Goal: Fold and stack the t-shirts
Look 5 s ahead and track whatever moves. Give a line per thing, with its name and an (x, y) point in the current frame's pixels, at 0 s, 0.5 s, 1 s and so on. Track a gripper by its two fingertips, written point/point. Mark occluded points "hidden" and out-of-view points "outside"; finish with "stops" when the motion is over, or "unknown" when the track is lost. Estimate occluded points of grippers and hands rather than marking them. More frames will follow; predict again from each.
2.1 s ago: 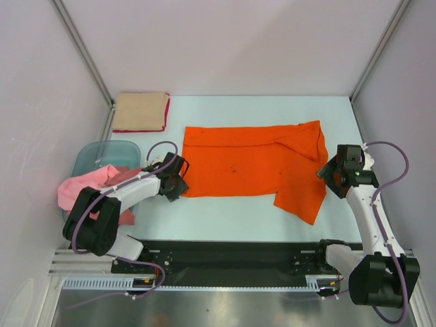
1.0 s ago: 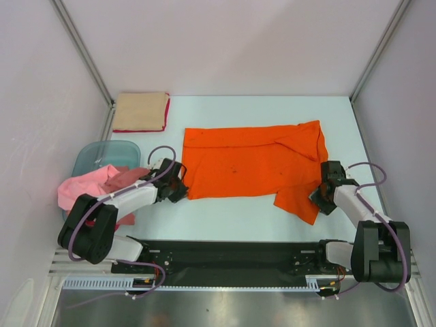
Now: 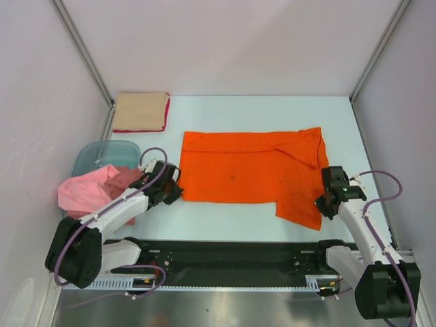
orange t-shirt: (260, 172) (260, 172) (257, 160) (255, 155) stops
robot's left gripper: (181, 194)/(181, 194) (180, 194)/(180, 194) (181, 175)/(181, 175) (178, 162)/(178, 162) (182, 156)/(182, 156) (181, 155)/(181, 155) (181, 156)/(184, 153) (163, 156)/(181, 143) (166, 186)/(181, 176) (173, 182)/(187, 170) (178, 176)/(186, 169)
robot's right gripper: (322, 210)/(322, 210) (320, 209)/(320, 209) (318, 163)/(318, 163) (312, 144)/(312, 144) (315, 143)/(315, 143) (313, 141)/(313, 141) (312, 141)/(312, 141) (313, 135)/(328, 143) (318, 172)/(326, 178) stops

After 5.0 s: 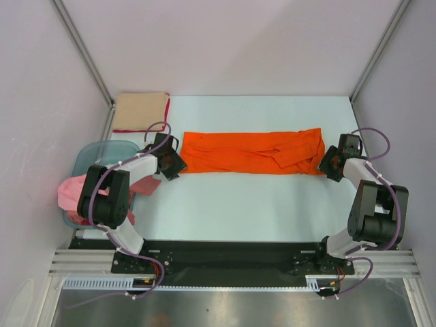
orange t-shirt: (255, 153) (255, 153) (255, 153) (255, 156) (255, 159) (255, 164) (256, 171) (257, 172) (258, 173) (257, 173) (259, 170)
robot's left gripper: (178, 176)/(186, 169) (181, 173)/(181, 173) (180, 171)/(180, 171) (178, 172)/(178, 172) (177, 176)/(177, 176) (178, 187)/(178, 187) (189, 211)/(189, 211) (182, 226)/(193, 220) (181, 196)/(203, 194) (186, 175)/(207, 175) (186, 175)/(206, 174)
robot's right gripper: (319, 170)/(328, 175) (320, 171)/(329, 176) (323, 170)/(326, 172) (329, 176)/(329, 176) (333, 177)/(333, 177) (334, 178)/(334, 178) (336, 170)/(336, 170) (332, 164)/(346, 171) (335, 159)/(353, 173) (330, 169)/(337, 176) (329, 153)/(329, 153)

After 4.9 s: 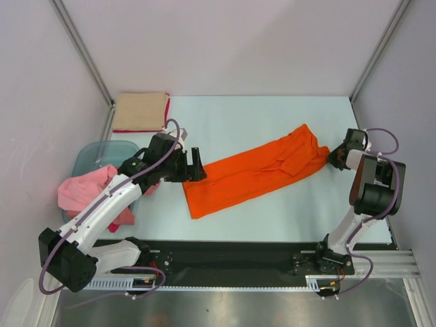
orange t-shirt: (257, 173) (268, 159) (267, 159) (266, 159) (267, 163) (268, 168) stops
robot's left gripper: (185, 176)/(205, 175) (192, 172)/(213, 172) (205, 177)/(222, 177) (215, 184)/(226, 183) (226, 203)/(226, 203) (233, 213)/(233, 213) (219, 216)/(227, 215) (221, 214)/(230, 214) (224, 214)/(231, 215) (227, 215)/(234, 215) (230, 219)/(230, 219)
robot's right gripper: (330, 161)/(330, 161) (317, 115)/(317, 115) (313, 114)/(313, 114) (309, 113)/(309, 113) (305, 111)/(305, 111) (307, 110)/(320, 120) (300, 161)/(315, 172) (272, 214)/(286, 219) (273, 227)/(284, 232) (273, 230)/(278, 232) (278, 233)/(278, 233)

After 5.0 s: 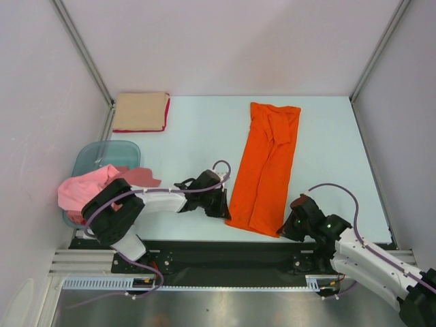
orange t-shirt: (266, 170) (262, 176) (264, 162) (265, 153) stops
robot's left gripper: (230, 219)/(230, 219) (225, 229)/(225, 229) (242, 171)/(242, 171) (246, 154)/(246, 154) (244, 149)/(244, 149) (233, 145)/(242, 142) (235, 158)/(243, 158) (247, 166)/(254, 166) (246, 156)/(254, 155) (252, 152)/(259, 152) (243, 174)/(247, 173)
robot's right gripper: (278, 233)/(278, 233) (281, 236)/(281, 236) (289, 189)/(289, 189) (290, 163)/(290, 163) (290, 158)/(290, 158) (292, 152)/(297, 157) (272, 162)/(282, 165) (269, 168)/(280, 170) (277, 134)/(288, 137) (286, 150)/(296, 154) (275, 183)/(276, 183)

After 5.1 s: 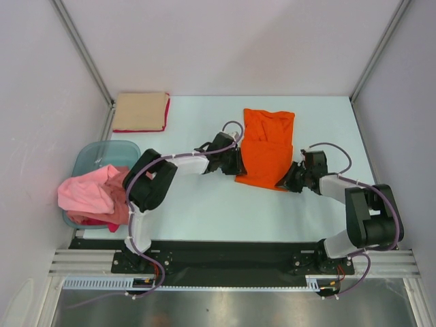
robot's left gripper: (242, 174)/(246, 173) (247, 182)/(250, 181) (234, 182)/(243, 182) (234, 140)/(245, 139) (236, 124)/(246, 121) (240, 119)/(246, 114) (244, 118)/(245, 117) (238, 113)/(244, 106) (217, 133)/(228, 124) (229, 190)/(239, 182) (235, 189)/(240, 180)
robot's right gripper: (276, 185)/(276, 185) (287, 188)/(288, 188) (290, 184)/(296, 188) (286, 153)/(297, 160) (270, 174)/(284, 179) (271, 174)/(285, 178) (269, 178)/(283, 183) (267, 183)/(280, 188) (277, 178)/(289, 185) (282, 190)/(290, 200) (284, 189)/(289, 198)

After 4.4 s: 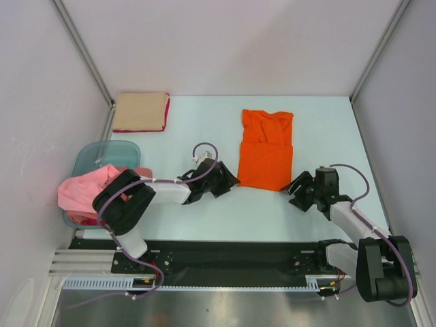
orange t-shirt: (266, 151) (266, 151) (266, 151) (266, 151) (266, 151) (266, 153) (263, 163) (260, 167) (259, 158) (256, 149) (257, 145)
robot's left gripper: (229, 188)/(239, 181) (234, 189)/(240, 180) (240, 188)/(242, 181) (240, 187)/(242, 180) (239, 187)/(241, 182) (240, 185)/(240, 185) (239, 202)/(239, 202) (239, 212)/(239, 212) (237, 149)/(237, 149) (235, 131)/(235, 131) (237, 124)/(237, 124)
robot's right gripper: (281, 190)/(289, 200) (284, 190)/(290, 198) (289, 187)/(293, 196) (291, 185)/(293, 194) (289, 185)/(291, 192) (290, 192)/(290, 192) (293, 200)/(293, 200) (295, 211)/(295, 211) (289, 157)/(289, 157) (284, 131)/(284, 131) (283, 127)/(283, 127)

